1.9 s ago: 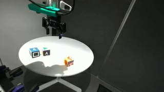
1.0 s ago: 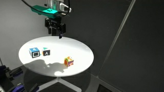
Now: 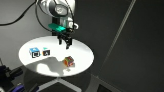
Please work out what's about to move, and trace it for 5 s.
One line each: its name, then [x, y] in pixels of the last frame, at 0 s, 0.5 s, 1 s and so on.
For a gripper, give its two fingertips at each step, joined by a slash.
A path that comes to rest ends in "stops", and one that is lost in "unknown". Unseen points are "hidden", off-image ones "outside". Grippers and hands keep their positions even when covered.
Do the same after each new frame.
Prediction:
gripper: [67, 49]/[60, 45] [70, 54]/[63, 50] [71, 56]/[65, 52] [71, 55]/[65, 51] [70, 55]/[65, 51] [70, 56]/[64, 53] [70, 56]/[65, 53] [71, 57]/[66, 54] [72, 59]/[66, 55] [73, 60]/[67, 57] [73, 61]/[68, 58]

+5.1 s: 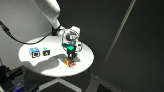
colorful soft cube with orange circle: [69, 62] [70, 62] [70, 61] [69, 60] [67, 59] [64, 58] [59, 56] [55, 55] [53, 55] stops
gripper: [72, 60]/[69, 58] [72, 60]/[70, 59] [71, 59]/[70, 58] [70, 57]/[69, 56] [68, 55]/[67, 55] [65, 54]/[65, 54] [60, 53]/[60, 53] [55, 51]/[54, 51] [53, 51]/[52, 51] stops

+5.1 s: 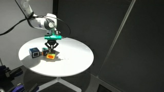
colorful soft cube with orange circle: [51, 55] [50, 55] [49, 56] stops
gripper: [52, 52]/[52, 52] [51, 51]/[50, 51] [50, 52]/[49, 52] [52, 52]/[46, 53] [53, 50]/[43, 51] [50, 48]/[41, 48] [48, 48]/[39, 47] [48, 49]/[41, 48] [49, 49]/[41, 47] [49, 49]/[41, 47] [47, 48]/[40, 47]

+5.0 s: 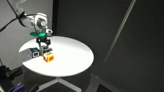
soft cube with letter A: [46, 51] [46, 51] [46, 51] [46, 51] [46, 51] [46, 52] [46, 51] [46, 49] [46, 48] stops
gripper: [47, 48]/[40, 47] [47, 48]/[41, 46] [48, 49]/[41, 47] [48, 49]/[42, 47] [48, 50]/[42, 48] [47, 49]/[43, 48] [46, 48]/[45, 48] [45, 47]/[45, 47] [46, 45]/[45, 45] stops

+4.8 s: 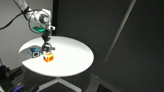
soft cube with letter A: [46, 47] [46, 47] [46, 45] [46, 45] [46, 47] [47, 49] [48, 50] stops
gripper: [46, 44]/[46, 44] [46, 44]/[45, 44] [46, 42]/[45, 42] [46, 42]/[46, 42] [47, 44]/[46, 43] [47, 46]/[47, 45] [48, 47]/[48, 47] [48, 47]/[47, 47] [47, 47]/[47, 47] [48, 47]/[48, 47] [49, 48]/[48, 47]

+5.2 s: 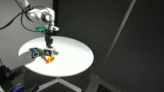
gripper: [50, 48]/[47, 46] [50, 46]/[46, 44] [45, 42]/[42, 39] [42, 41]/[38, 38] [40, 42]/[34, 39] [40, 42]/[34, 39] [40, 43]/[34, 40] [37, 44]/[32, 41] [36, 47]/[31, 43] [34, 49]/[29, 45] [34, 50]/[29, 47]

